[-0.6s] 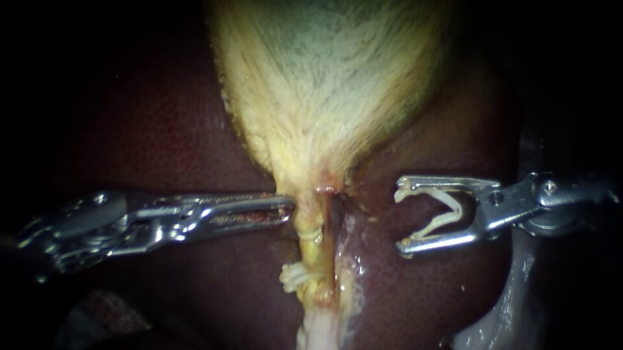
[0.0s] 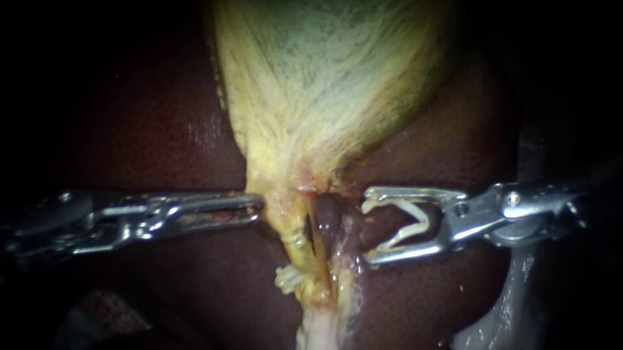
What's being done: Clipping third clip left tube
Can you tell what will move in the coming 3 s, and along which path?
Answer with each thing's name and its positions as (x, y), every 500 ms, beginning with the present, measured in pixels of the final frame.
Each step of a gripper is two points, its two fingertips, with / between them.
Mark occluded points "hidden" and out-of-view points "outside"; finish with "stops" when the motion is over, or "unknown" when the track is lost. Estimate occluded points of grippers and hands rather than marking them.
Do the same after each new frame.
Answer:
white surgical clip: (398, 223) (326, 240) (309, 247) (291, 254) (281, 257) (279, 255) (280, 252)
left gripper: (263, 201)/(261, 212) (243, 202)/(241, 212) stops
right gripper: (365, 192)/(363, 261) (298, 208)/(294, 272) (285, 216)/(277, 278) (272, 224)/(260, 284) (264, 227)/(249, 285) (264, 223)/(247, 283) (267, 219)/(248, 279)

